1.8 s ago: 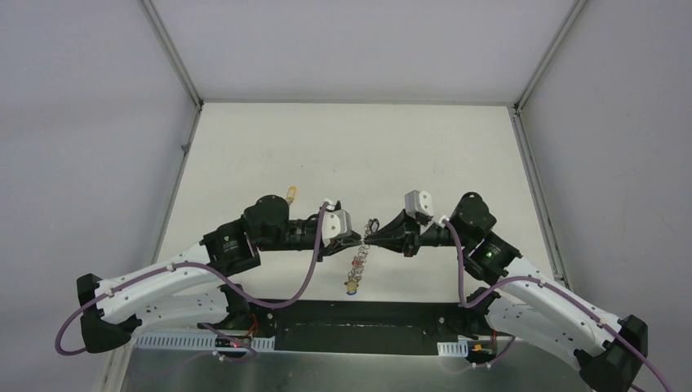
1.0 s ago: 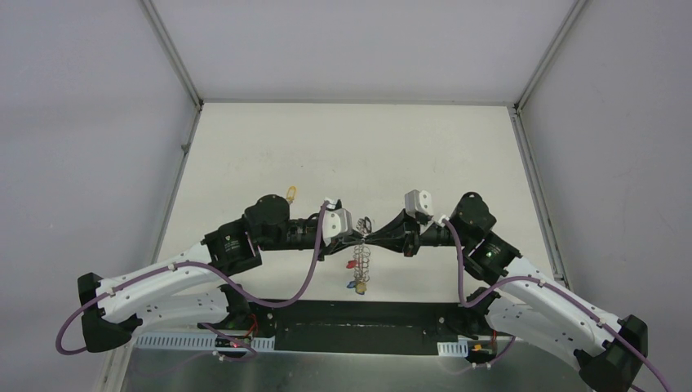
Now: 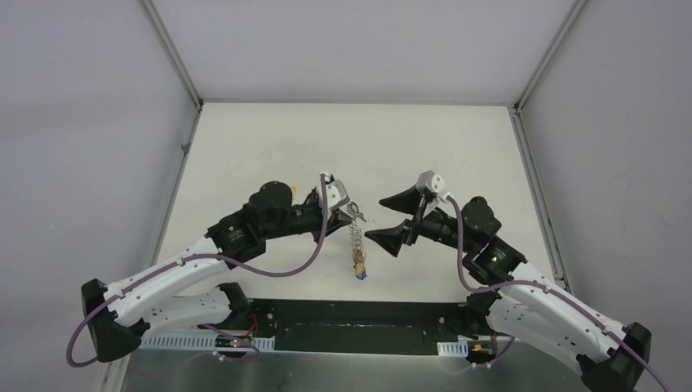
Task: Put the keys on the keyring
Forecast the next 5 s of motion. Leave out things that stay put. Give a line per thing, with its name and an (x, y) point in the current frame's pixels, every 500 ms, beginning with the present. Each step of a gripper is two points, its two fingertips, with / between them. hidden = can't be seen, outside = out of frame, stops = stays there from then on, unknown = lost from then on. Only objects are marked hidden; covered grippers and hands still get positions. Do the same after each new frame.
large metal keyring with tagged keys: (357, 236) (310, 199) (281, 195) (252, 192) (247, 192) (255, 195) (274, 206) (302, 217) (330, 227) (356, 237) (360, 242)
key with yellow tag: (290, 196) hidden hidden hidden (288, 201) (293, 200) (336, 204) (351, 220) (366, 235) (377, 249) (370, 246)
robot's left gripper: (351, 219)/(351, 219) (298, 181)/(298, 181) (242, 167)/(242, 167) (231, 170)/(231, 170) (232, 175)/(232, 175) (240, 178)/(240, 178) (267, 192)/(267, 192) (317, 204)/(317, 204) (348, 216)/(348, 216) (356, 221)/(356, 221) (359, 227)/(359, 227)
robot's right gripper: (365, 232)/(378, 204) (358, 207)/(383, 202) (324, 206)/(344, 201) (287, 207)/(296, 201) (288, 201)/(295, 196) (295, 201)/(295, 201) (339, 192)/(339, 192) (377, 199)/(377, 199) (386, 232)/(386, 232) (378, 240)/(378, 240) (370, 237)/(370, 237)

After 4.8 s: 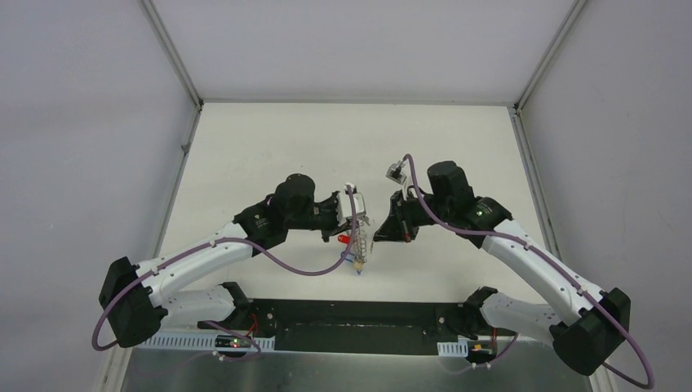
robot's left gripper: (359, 225)/(359, 225) (361, 230)/(361, 230) (361, 230)/(361, 230) (361, 231)/(361, 231) (361, 230)/(361, 230) (360, 230)/(360, 230) (360, 233)/(360, 233) (364, 238)/(364, 238) stops
robot's right gripper: (374, 238)/(374, 238) (365, 238)/(365, 238) (365, 235)/(365, 235) (364, 230)/(364, 230) (367, 230)/(367, 230) (363, 238)/(376, 222) (371, 243)/(384, 214) (366, 240)/(370, 223) (365, 245)/(367, 230) (365, 240)/(366, 236) (365, 239)/(365, 239)

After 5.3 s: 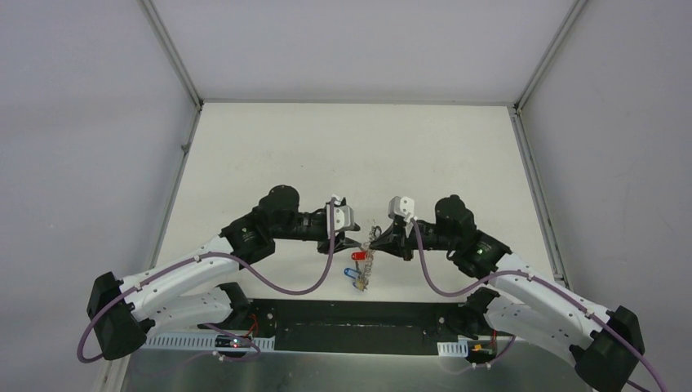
key with yellow tag: (370, 252) (377, 258) (381, 262) (379, 260) (376, 256) (377, 251) (376, 250) (375, 251) (377, 257) (379, 260) (382, 262)
robot's left gripper: (360, 230)/(362, 243) (366, 237)/(367, 248) (377, 244)/(377, 252) (379, 252)/(379, 254) (375, 251)/(375, 251) (373, 243)/(373, 243) (372, 241)/(372, 241) (372, 242)/(372, 242) (367, 236)/(368, 247) (365, 236)/(366, 253) (375, 246)/(374, 255)
robot's right gripper: (369, 246)/(369, 246) (378, 251)/(378, 251) (379, 254)/(379, 254) (379, 254)/(379, 254) (377, 255)/(381, 238) (379, 249)/(382, 236) (375, 247)/(376, 238) (373, 244)/(374, 243) (374, 249)/(374, 249) (376, 249)/(376, 249) (379, 254)/(379, 254)

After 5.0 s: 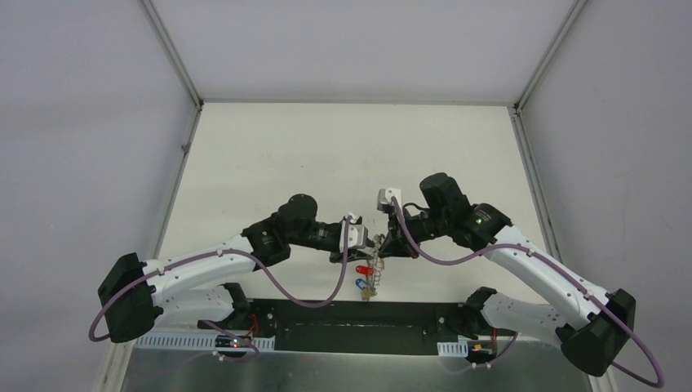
key with yellow tag: (382, 262) (380, 261) (378, 260) (378, 251) (376, 249) (376, 251) (378, 255) (380, 261) stops
robot's left gripper: (375, 247)/(374, 256) (378, 252)/(377, 258) (378, 252)/(378, 252) (375, 246)/(375, 246) (374, 242)/(374, 242) (374, 242)/(374, 242) (369, 238)/(370, 249) (370, 239)/(370, 251) (379, 244)/(378, 255) stops
robot's right gripper: (378, 254)/(378, 254) (378, 254)/(378, 254) (378, 259)/(379, 249) (380, 256)/(382, 238) (376, 248)/(377, 236) (374, 243)/(374, 243) (376, 248)/(376, 248) (380, 249)/(380, 249) stops

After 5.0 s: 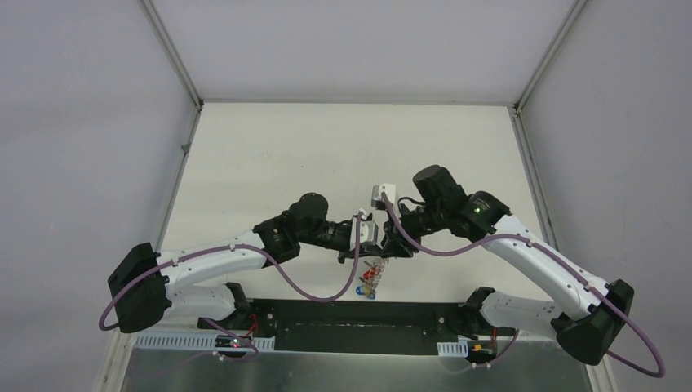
large metal keyring with tagged keys: (375, 270) (373, 262) (374, 257) (374, 256) (373, 256) (373, 257) (373, 257) (373, 257) (372, 257) (371, 259) (375, 269)
robot's left gripper: (383, 253)/(383, 253) (376, 249)/(376, 249) (377, 243)/(377, 243) (377, 242)/(377, 242) (375, 242)/(375, 242) (374, 244)/(374, 244) (374, 244)/(374, 244) (374, 244)/(374, 244) (374, 244)/(374, 244) (373, 244)/(373, 246) (369, 236)/(370, 249)
robot's right gripper: (380, 255)/(382, 247) (380, 255)/(384, 231) (377, 246)/(380, 233) (380, 242)/(381, 241) (382, 245)/(382, 245) (381, 249)/(382, 245) (383, 256)/(385, 240) (377, 253)/(378, 242) (374, 249)/(374, 245) (374, 247)/(374, 247) (378, 252)/(378, 252)

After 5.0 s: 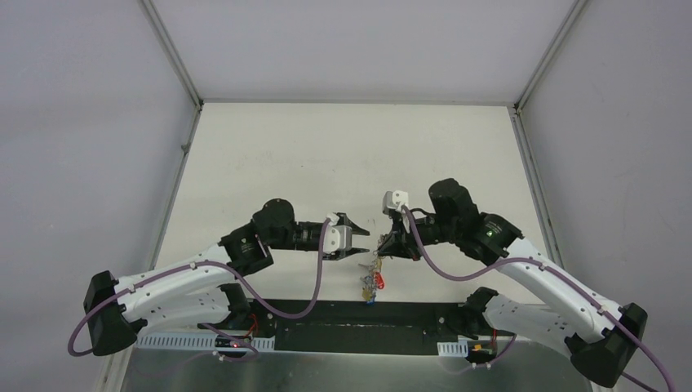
robot's left gripper: (369, 235)/(370, 248) (373, 246)/(372, 257) (380, 251)/(379, 254) (380, 250)/(380, 250) (376, 243)/(376, 243) (378, 239)/(378, 239) (372, 235)/(373, 243) (375, 240)/(375, 251) (380, 249)/(380, 257) (384, 254)/(384, 254) (382, 254)/(382, 254)
robot's right gripper: (377, 252)/(377, 252) (379, 254)/(379, 254) (379, 253)/(379, 253) (380, 255)/(382, 244) (382, 253)/(385, 241) (378, 244)/(378, 242) (380, 248)/(380, 248) (383, 252)/(383, 252) (383, 255)/(383, 255) (384, 256)/(384, 255) (384, 253)/(393, 220)

